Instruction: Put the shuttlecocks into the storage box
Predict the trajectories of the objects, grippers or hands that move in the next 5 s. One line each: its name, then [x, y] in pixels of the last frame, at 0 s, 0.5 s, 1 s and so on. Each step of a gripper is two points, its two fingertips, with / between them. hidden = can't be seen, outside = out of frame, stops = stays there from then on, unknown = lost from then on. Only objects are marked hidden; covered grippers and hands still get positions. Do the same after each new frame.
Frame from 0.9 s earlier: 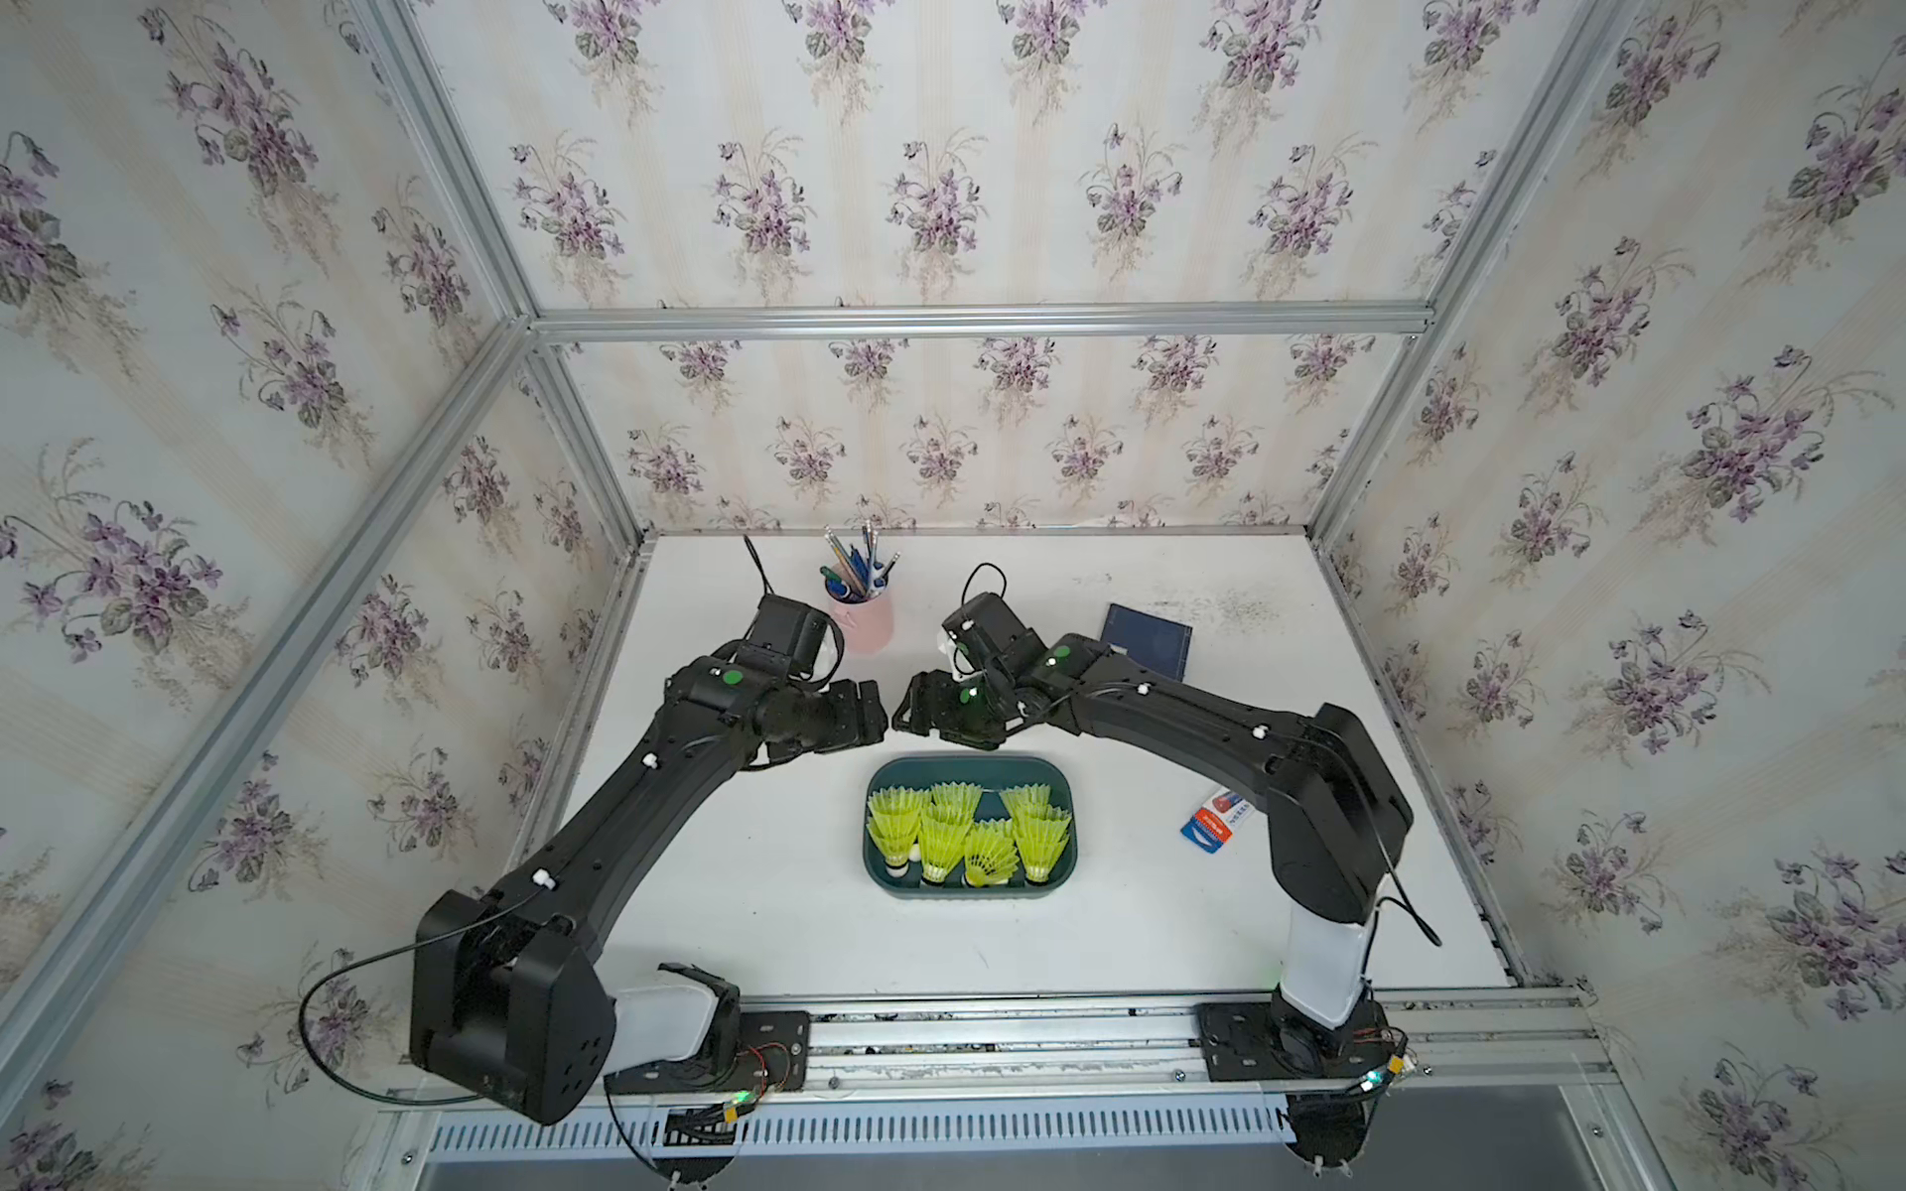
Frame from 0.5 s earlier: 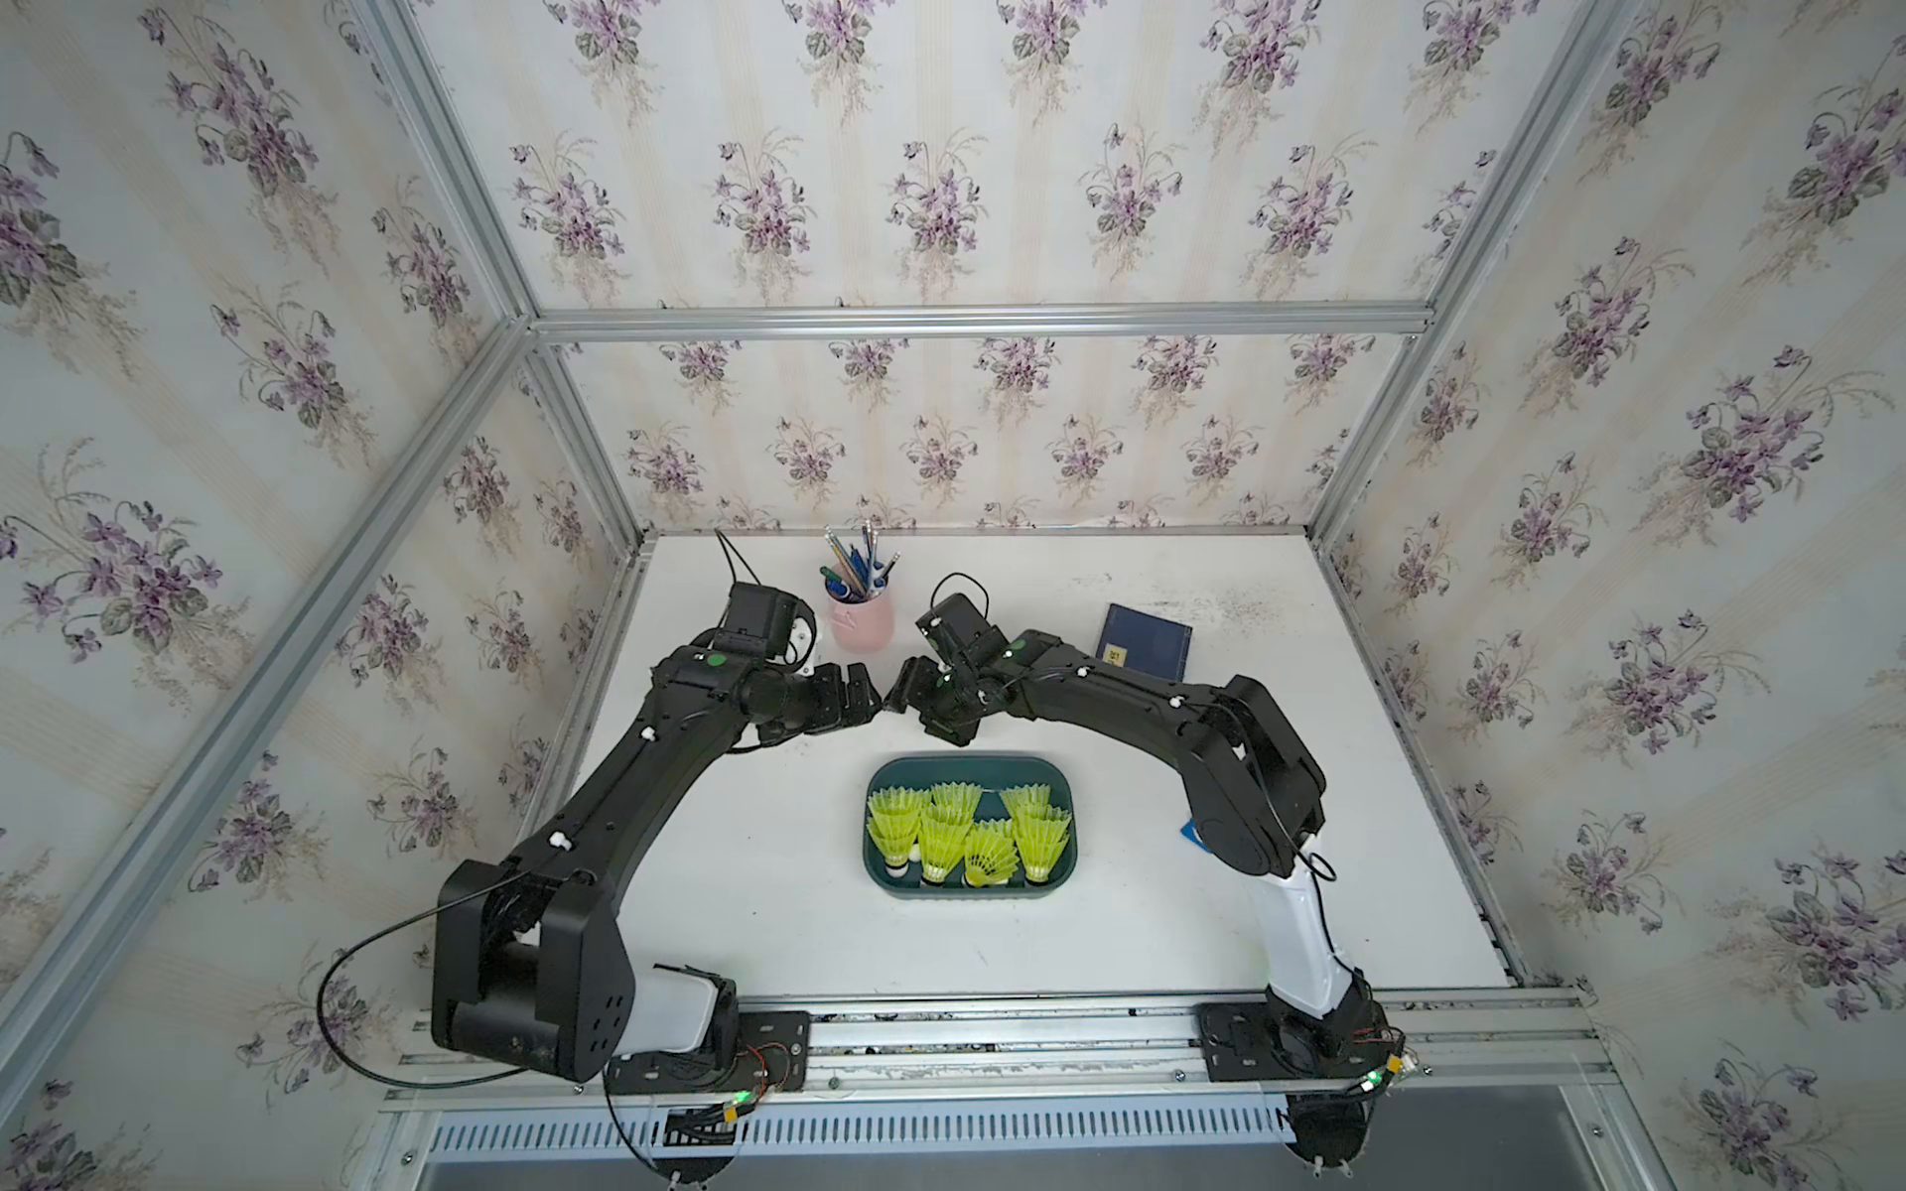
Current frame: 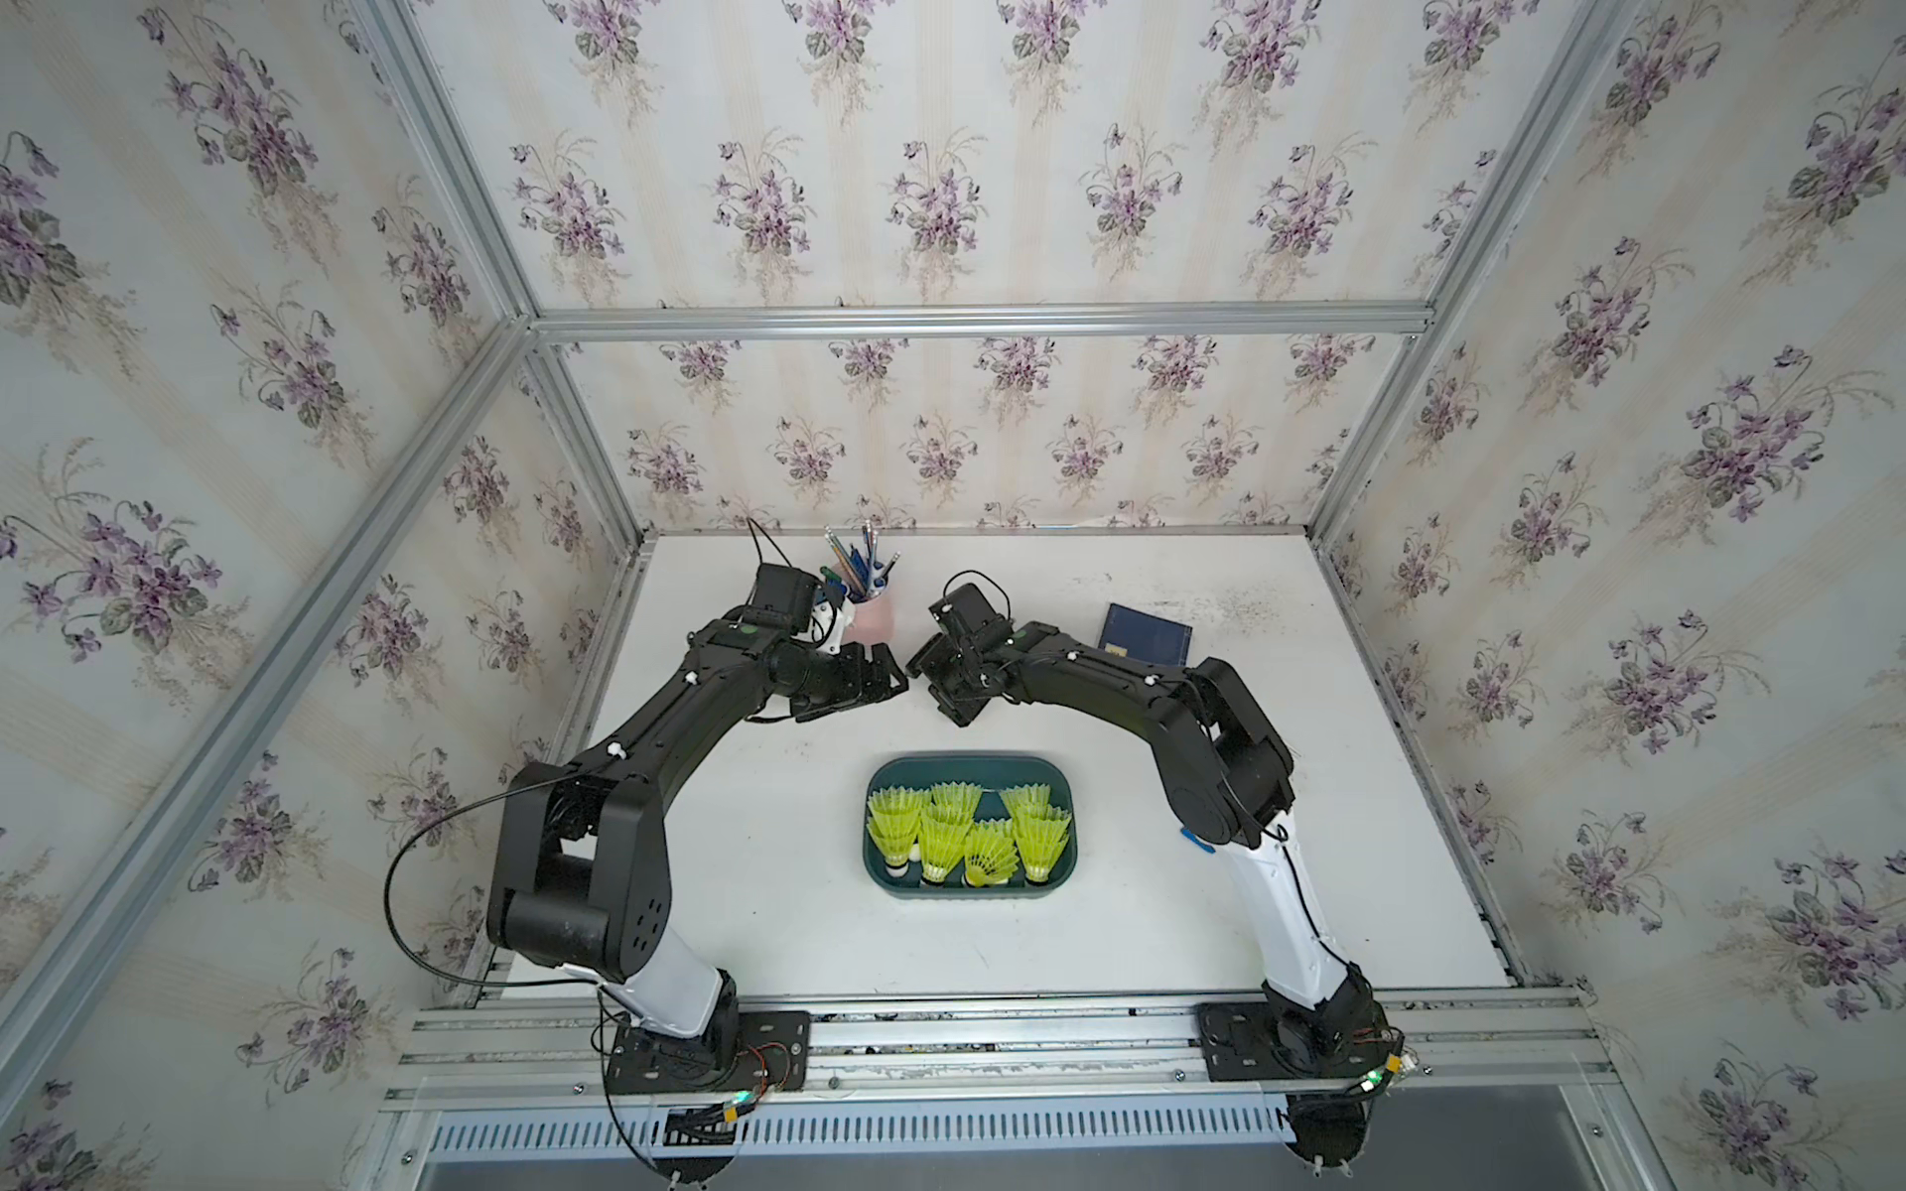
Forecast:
yellow shuttlecock: hidden hidden hidden hidden hidden hidden [1021, 655] [1020, 761] [1017, 827] [1001, 842] [993, 848]
robot's left gripper: [850, 701]/[906, 686] [853, 694]/[908, 677] [850, 688]/[904, 671] [846, 687]/[899, 670] [853, 706]/[903, 688] [884, 715]/[935, 699] [882, 739]/[938, 730] [880, 822]/[943, 829] [885, 848]/[951, 861] [895, 856]/[962, 871] [899, 857]/[966, 872]
robot's right gripper: [909, 672]/[939, 705] [922, 650]/[947, 681] [927, 634]/[943, 658] [928, 636]/[941, 652] [977, 656]/[988, 665] [993, 651]/[1006, 658] [1012, 677]/[1026, 683] [1008, 788]/[1024, 790] [1011, 828]/[1027, 829] [994, 841]/[1010, 842] [985, 847]/[1005, 848]

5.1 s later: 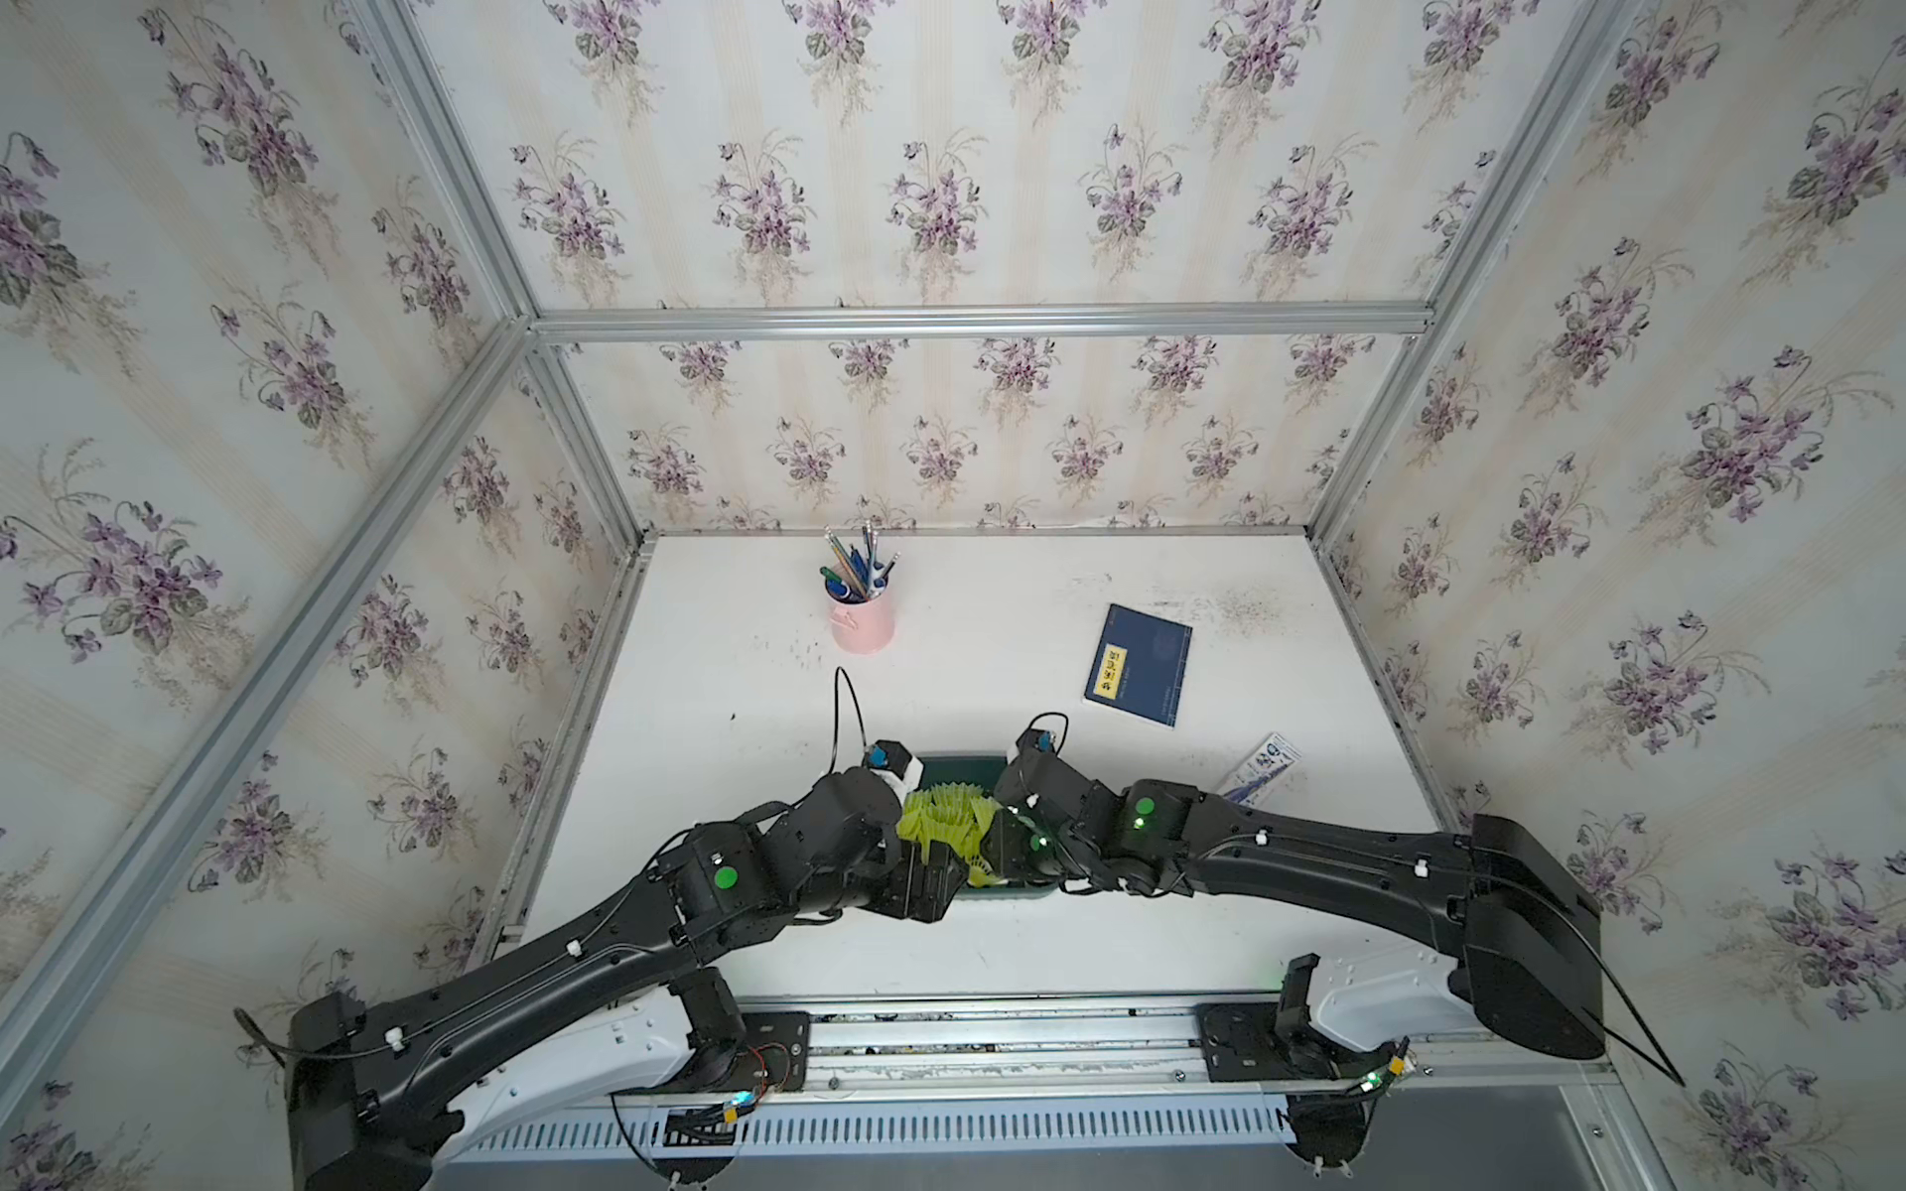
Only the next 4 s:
robot's left gripper: [898, 858]/[966, 873] [899, 857]/[966, 872] [897, 849]/[966, 859] [836, 784]/[910, 770] [728, 716]/[814, 700] [672, 722]/[750, 715] [708, 690]/[780, 690] [713, 710]/[785, 712] [708, 690]/[781, 689]
robot's right gripper: [982, 847]/[1008, 848] [978, 837]/[1010, 837] [987, 821]/[1027, 822] [1051, 697]/[1122, 715] [1198, 626]/[1272, 658] [1210, 697]/[1284, 715] [1203, 670]/[1276, 685] [1210, 695]/[1284, 705] [1221, 670]/[1295, 683]

